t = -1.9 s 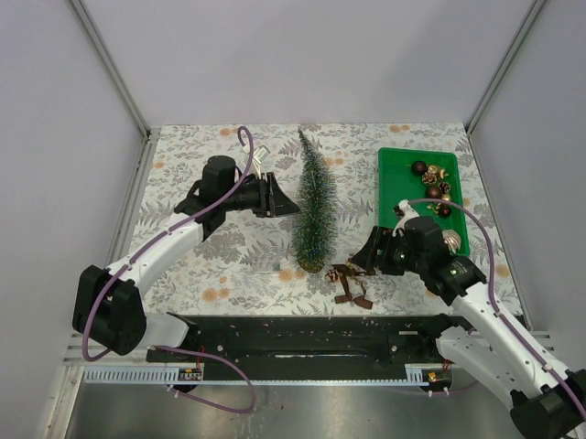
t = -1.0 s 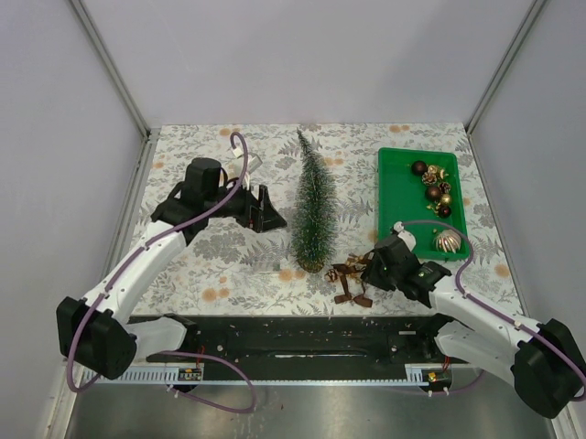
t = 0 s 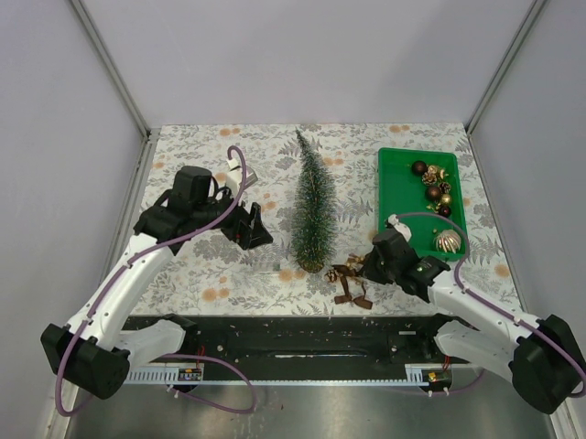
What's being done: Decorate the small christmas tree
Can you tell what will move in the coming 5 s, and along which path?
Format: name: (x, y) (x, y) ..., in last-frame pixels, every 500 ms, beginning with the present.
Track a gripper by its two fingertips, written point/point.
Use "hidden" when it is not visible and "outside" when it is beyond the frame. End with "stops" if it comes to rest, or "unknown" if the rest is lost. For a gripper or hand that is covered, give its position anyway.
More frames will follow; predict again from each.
brown ribbon garland with gold berries: (353, 281) (369, 227) (375, 214) (377, 211) (364, 199) (341, 183) (331, 188) (320, 192) (311, 198) (312, 205) (312, 212)
small gold pine cone: (332, 274) (345, 243) (353, 234) (360, 232) (349, 221) (327, 206) (320, 213) (312, 221) (305, 228) (302, 236) (300, 243)
robot's left gripper: (255, 223)/(272, 238) (265, 218)/(276, 243) (297, 216)/(299, 254) (321, 206)/(321, 243) (328, 213)/(322, 252) (322, 211)/(325, 247) (307, 198)/(316, 228) (294, 196)/(304, 229) (283, 193)/(298, 225) (283, 190)/(301, 218) (289, 174)/(308, 202)
robot's right gripper: (362, 271)/(362, 271) (377, 223)/(377, 223) (381, 206)/(381, 206) (379, 196)/(379, 196) (352, 175)/(352, 175) (333, 166)/(333, 166) (322, 172)/(322, 172) (313, 176)/(313, 176) (313, 190)/(313, 190) (321, 207)/(321, 207) (324, 213)/(324, 213)

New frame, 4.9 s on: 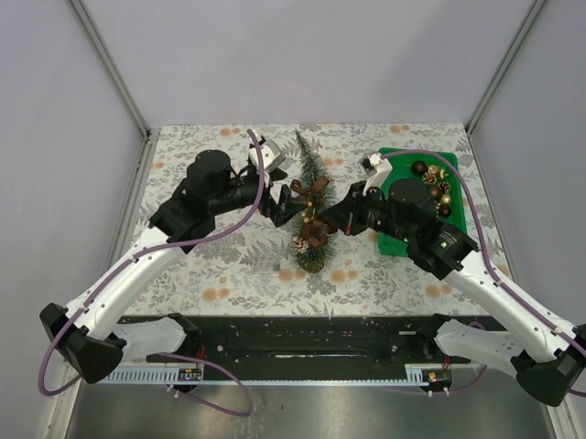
small green Christmas tree: (314, 207) (314, 207) (314, 207) (314, 207) (314, 207) (314, 207) (314, 207) (314, 206) (313, 203) (313, 198) (321, 194)
brown ribbon garland with gold berries: (312, 212) (314, 212) (314, 215) (313, 219) (314, 219) (320, 213) (323, 201) (320, 189) (313, 188) (312, 190) (319, 193)
small gold pine cone: (300, 243) (301, 245) (301, 248) (299, 251) (299, 251) (309, 249) (329, 238) (344, 223) (336, 213) (336, 203) hidden
robot's left gripper: (288, 176)/(307, 203) (299, 185)/(307, 198) (301, 191)/(301, 191) (299, 189)/(299, 189) (299, 189)/(299, 189) (295, 186)/(295, 186) (285, 183)/(285, 183) (274, 183)/(274, 183) (269, 187)/(269, 187) (283, 195)/(291, 201) (289, 198)/(308, 215)
robot's right gripper: (323, 212)/(323, 212) (326, 214)/(326, 214) (329, 220)/(333, 218) (337, 228)/(351, 223) (330, 235)/(340, 233) (338, 232)/(338, 232) (364, 204)/(364, 204) (351, 173)/(351, 173) (341, 161)/(341, 161) (332, 167)/(332, 167) (327, 186)/(327, 186)

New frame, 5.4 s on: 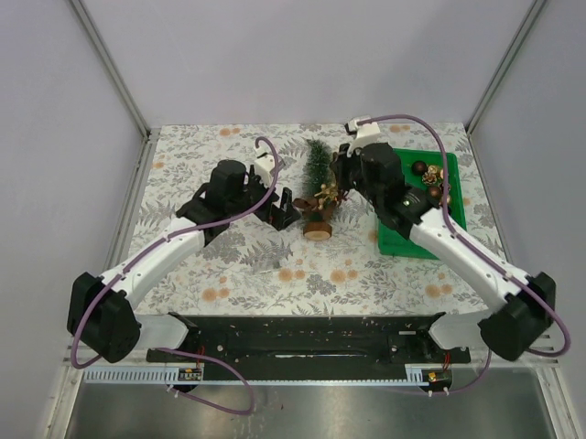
small green Christmas tree: (320, 190) (320, 190) (320, 190) (320, 190) (320, 190) (320, 190) (320, 190) (318, 192) (314, 197) (288, 188) (295, 198)
brown ribbon garland with gold berries: (322, 196) (319, 167) (308, 130) (311, 144) (317, 156) (319, 163) (316, 164) (314, 170) (313, 185) (299, 185) (307, 206)
small gold pine cone: (343, 195) hidden (347, 123) hidden hidden (347, 123) stops
robot's left gripper: (280, 199)/(301, 215) (276, 191)/(297, 209) (278, 175)/(300, 194) (272, 175)/(295, 195) (270, 173)/(294, 183) (274, 158)/(298, 166) (263, 154)/(289, 164) (253, 160)/(280, 172) (243, 187)/(270, 197) (246, 191)/(271, 200) (253, 186)/(270, 197)
robot's right gripper: (334, 165)/(334, 165) (321, 138)/(321, 138) (313, 101)/(313, 101) (335, 159)/(335, 159) (337, 173)/(354, 174) (335, 130)/(354, 133) (316, 172)/(328, 172) (323, 183)/(323, 183) (320, 205)/(320, 205) (306, 199)/(306, 199) (311, 225)/(311, 225)

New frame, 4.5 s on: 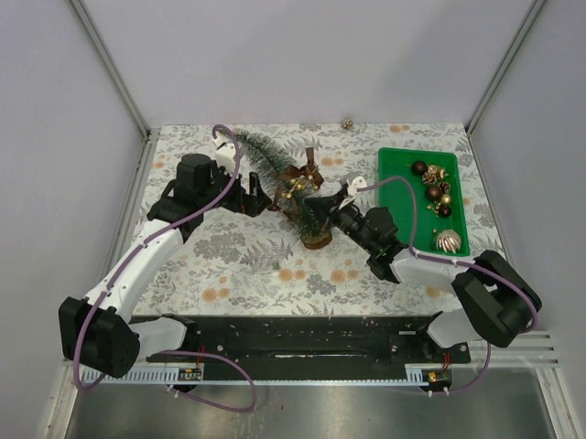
small green Christmas tree: (287, 187) (295, 198) (304, 202) (312, 207) (320, 209) (323, 209) (316, 205) (308, 212) stops
brown ribbon garland with gold berries: (299, 185) (307, 206) (313, 218) (320, 229) (325, 235) (327, 236) (322, 232) (321, 235) (328, 229) (332, 230) (334, 230)
robot's left gripper: (246, 191)/(271, 200) (252, 186)/(270, 198) (259, 179)/(273, 192) (286, 195)/(294, 217) (300, 187)/(308, 205) (313, 194)/(314, 194) (303, 189)/(303, 189) (292, 203)/(292, 203) stops
robot's right gripper: (306, 199)/(306, 199) (311, 225)/(311, 225) (319, 232)/(319, 232) (328, 236)/(328, 236) (330, 244)/(330, 244) (329, 245)/(329, 245) (320, 234)/(320, 234) (322, 243)/(333, 234) (333, 221)/(351, 207) (325, 173)/(350, 166) (336, 117)/(360, 121)

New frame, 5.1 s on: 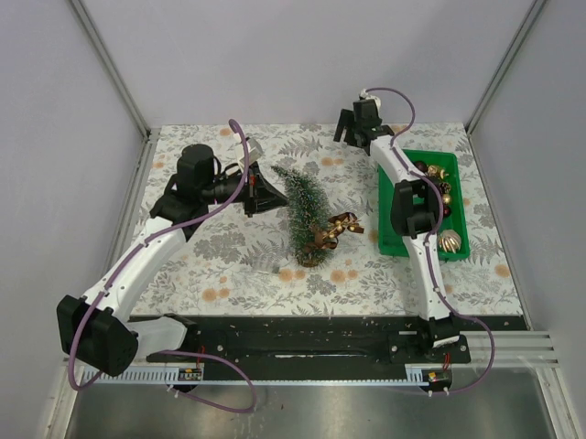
green plastic tray: (422, 203) (423, 204) (422, 204) (412, 201) (403, 198) stops
matte brown ball ornament: hidden hidden (434, 193) hidden hidden (416, 192) (417, 192) (420, 191) hidden hidden hidden
ribbed gold ball ornament: (448, 241) hidden (445, 241) (426, 238) (406, 235) (410, 236) stops
robot's right gripper: (339, 137)/(361, 142) (354, 145)/(376, 152) (393, 183)/(404, 189) (361, 223)/(367, 227) (382, 205)/(387, 209) (408, 196)/(420, 206) (415, 189)/(425, 197) (412, 184)/(427, 194) (416, 187)/(427, 194) (396, 170)/(408, 179) (353, 176)/(366, 180)

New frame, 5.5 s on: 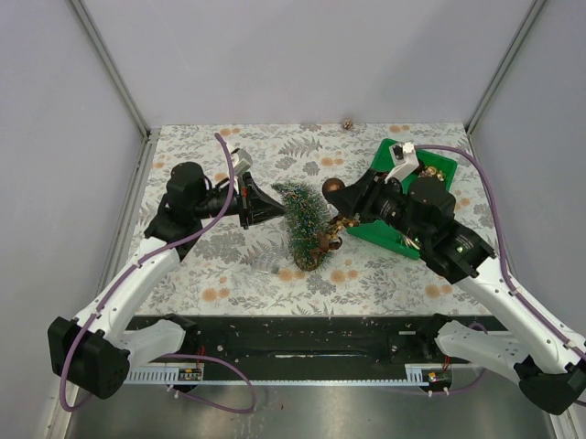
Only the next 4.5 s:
small green Christmas tree: (306, 224) (306, 224) (306, 225) (307, 225) (311, 222) (316, 220) (318, 219) (317, 220) stops
brown ribbon garland with gold berries: (334, 232) (335, 232) (335, 231) (336, 235) (339, 242) stops
matte brown ball ornament: (333, 188) (341, 183) (341, 173) (330, 176) (329, 190) (339, 188) (347, 186) (342, 181) (337, 175) (333, 174)
robot's left gripper: (287, 210)/(287, 210) (287, 211)/(287, 211) (287, 210)/(287, 210) (287, 210)/(287, 210) (294, 208)/(294, 208) (303, 201)/(303, 201) (303, 202)/(303, 202) (302, 206)/(302, 206) (300, 210)/(300, 210) (299, 212)/(299, 212)
robot's right gripper: (327, 194)/(339, 194) (334, 190)/(346, 190) (331, 179)/(346, 179) (316, 190)/(329, 190) (322, 197)/(332, 197) (328, 195)/(339, 195) (340, 192)/(353, 192) (333, 185)/(346, 185) (329, 181)/(342, 180) (326, 180)/(338, 180)

